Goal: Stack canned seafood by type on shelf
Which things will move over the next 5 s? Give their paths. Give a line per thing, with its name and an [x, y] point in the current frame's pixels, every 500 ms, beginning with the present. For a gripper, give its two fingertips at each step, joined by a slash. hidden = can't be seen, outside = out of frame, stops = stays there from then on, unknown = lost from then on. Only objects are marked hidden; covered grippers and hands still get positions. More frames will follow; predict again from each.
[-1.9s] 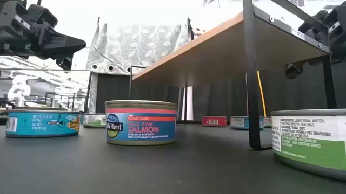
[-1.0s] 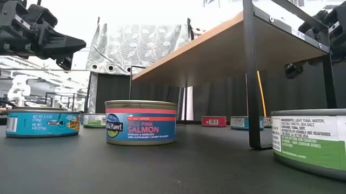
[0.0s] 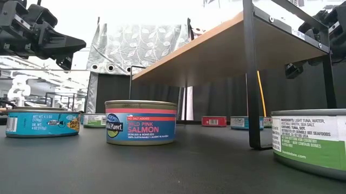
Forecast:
left gripper: [85, 44]/[83, 46] [85, 44]/[83, 46] [85, 44]/[83, 46] [85, 44]/[83, 46] [85, 44]/[83, 46] [85, 44]/[83, 46] [88, 41]/[86, 44] [88, 22]/[86, 25] outside outside outside
right gripper: [279, 47]/[276, 50] [279, 47]/[276, 50] [279, 47]/[276, 50] [279, 45]/[276, 47] [273, 1]/[271, 3] outside outside [268, 0]/[264, 1] [269, 7]/[266, 8] [271, 21]/[267, 21] [288, 50]/[281, 51]

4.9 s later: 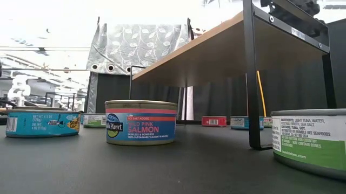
wooden shelf with black metal frame: [232, 60] [232, 60] [232, 60] [232, 60] [232, 60] [232, 60] [233, 59] [236, 51] [240, 52] stops
left gripper: outside outside outside outside outside outside outside outside outside [185, 26]/[183, 27] [180, 44]/[177, 45]
right gripper: [281, 43]/[274, 44] [315, 79]/[310, 78] [304, 95]/[298, 94] [302, 102]/[294, 100] [299, 108]/[290, 106] [298, 113]/[287, 112] [301, 112]/[290, 111] [308, 106]/[302, 106] [312, 100]/[302, 99] [314, 95]/[301, 94] [314, 95]/[298, 95]

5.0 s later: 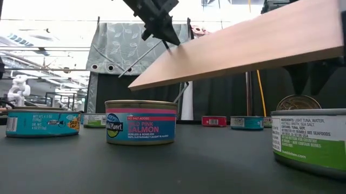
wooden shelf with black metal frame: [242, 54] [241, 56] [240, 58] [241, 57] [251, 65] [253, 67] [244, 60] [226, 60] [215, 62] stops
seafood can with gold lid: [299, 113] [299, 113] [299, 113] [299, 113] [299, 113] [299, 113] [299, 113] [299, 113] [299, 113] [299, 113] [302, 103]
red seafood can: [214, 121] [214, 121] [214, 121] [214, 121] [222, 122] stops
left gripper: [180, 44]/[177, 45] [179, 50]/[176, 51] [178, 57]/[175, 58] [176, 63]/[174, 64] [174, 61]/[169, 63] [171, 74]/[166, 75] [160, 70]/[156, 70] [146, 69]/[142, 69] [138, 70]/[135, 70] [127, 52]/[123, 52] [121, 31]/[118, 32]
right gripper: [314, 95]/[298, 95] [311, 90]/[296, 89] [308, 86]/[294, 84] [301, 86]/[290, 81] [296, 85]/[284, 80] [295, 85]/[283, 80] [295, 83]/[282, 76] [302, 80]/[286, 74] [304, 82]/[293, 78] [300, 91]/[294, 88] [301, 91]/[294, 89]

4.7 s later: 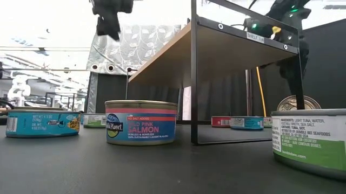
seafood can with gold lid: [299, 113] [304, 97] [308, 81] [213, 38] hidden hidden hidden hidden hidden hidden hidden
left gripper: [119, 40]/[116, 40] [122, 25]/[119, 26] [125, 10]/[122, 11] outside outside outside outside [112, 3]/[110, 7] [97, 18]/[92, 25] [47, 64]/[50, 64] [27, 97]/[31, 96]
right gripper: [299, 96]/[292, 94] [302, 87]/[295, 85] [306, 77]/[297, 75] [215, 37]/[207, 35] [183, 34]/[174, 32] [185, 43]/[176, 42] [189, 41]/[177, 40] [197, 32]/[183, 32] [198, 26]/[181, 27] [216, 14]/[204, 19] [224, 7]/[214, 12]

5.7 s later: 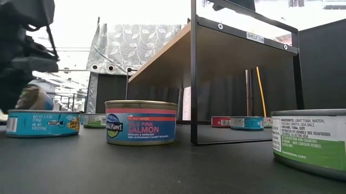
blue and pink salmon can: [30, 107] [21, 107] [19, 107] [18, 107] [20, 107] [31, 94] [81, 72] [143, 48] [162, 46] [165, 51] hidden
left gripper: [5, 113]/[15, 110] [0, 35]/[13, 44] [1, 46]/[31, 55] [3, 66]/[49, 73] [14, 92]/[45, 92] [32, 87]/[51, 84] [80, 70]/[94, 63] [138, 52]/[148, 41] [154, 51]/[165, 38] [154, 56]/[167, 43] [148, 51]/[163, 38]
right gripper: [225, 5]/[215, 10] [224, 5]/[213, 10] outside outside outside outside outside outside outside outside [234, 14]/[223, 18]

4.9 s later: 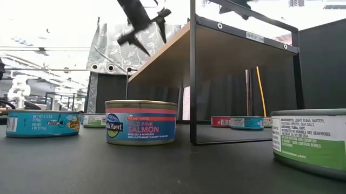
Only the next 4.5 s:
left gripper: [150, 56]/[165, 43] [140, 17]/[151, 3] outside outside [132, 36]/[131, 34] [125, 90]/[121, 87] [85, 121]/[90, 116] [84, 118]/[89, 113] [83, 114]/[88, 111] [123, 95]/[123, 92]
right gripper: [230, 9]/[220, 13] [261, 44]/[248, 44] [295, 72]/[281, 73] [306, 69]/[291, 70] [315, 60]/[302, 60] outside outside outside outside outside

